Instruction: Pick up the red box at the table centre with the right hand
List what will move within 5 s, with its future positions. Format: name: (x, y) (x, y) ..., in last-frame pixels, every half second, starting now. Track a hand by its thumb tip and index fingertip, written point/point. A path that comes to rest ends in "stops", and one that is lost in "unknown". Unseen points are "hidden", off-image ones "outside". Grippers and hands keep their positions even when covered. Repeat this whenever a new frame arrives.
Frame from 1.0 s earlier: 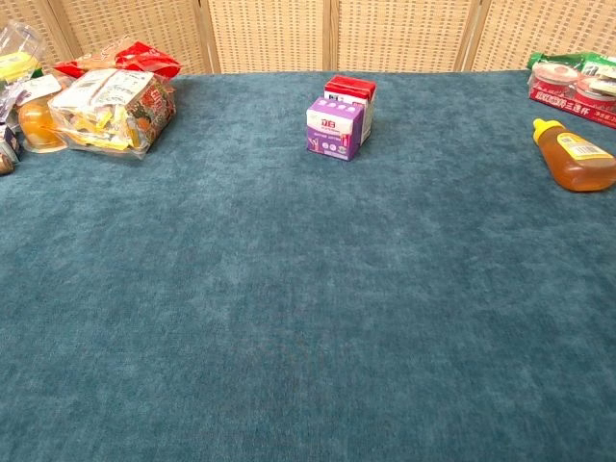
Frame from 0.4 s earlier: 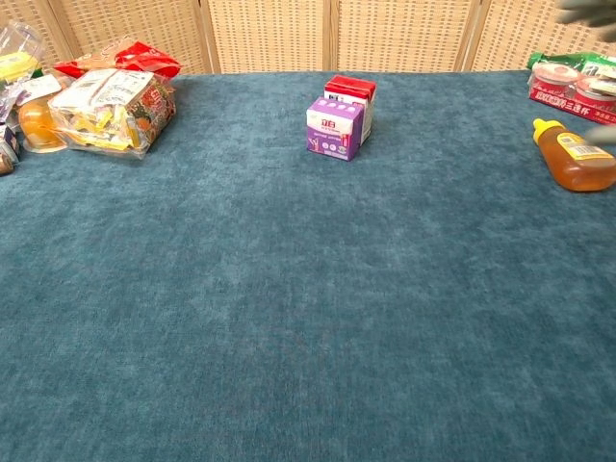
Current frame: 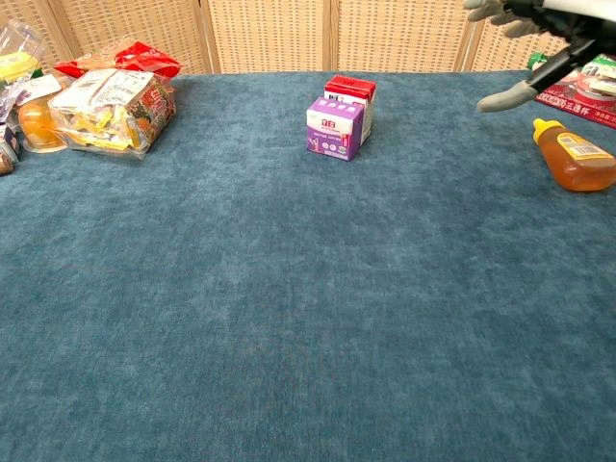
red and white box: (348, 109) (348, 109) (348, 109) (343, 111) (321, 121) (321, 125) (321, 125) (321, 125) (321, 125) (318, 113) (316, 72)
purple box: (335, 128) (335, 128) (335, 128) (331, 133) (315, 155) stops
five-fingered robot hand: (480, 106)/(466, 4) (427, 85)/(437, 2) (385, 103)/(398, 28) (347, 127)/(354, 55) (327, 166)/(310, 88) (373, 145)/(354, 63) (351, 139)/(349, 70) (330, 140)/(338, 77) (319, 135)/(332, 79) (316, 121)/(323, 83) (318, 80)/(324, 37)

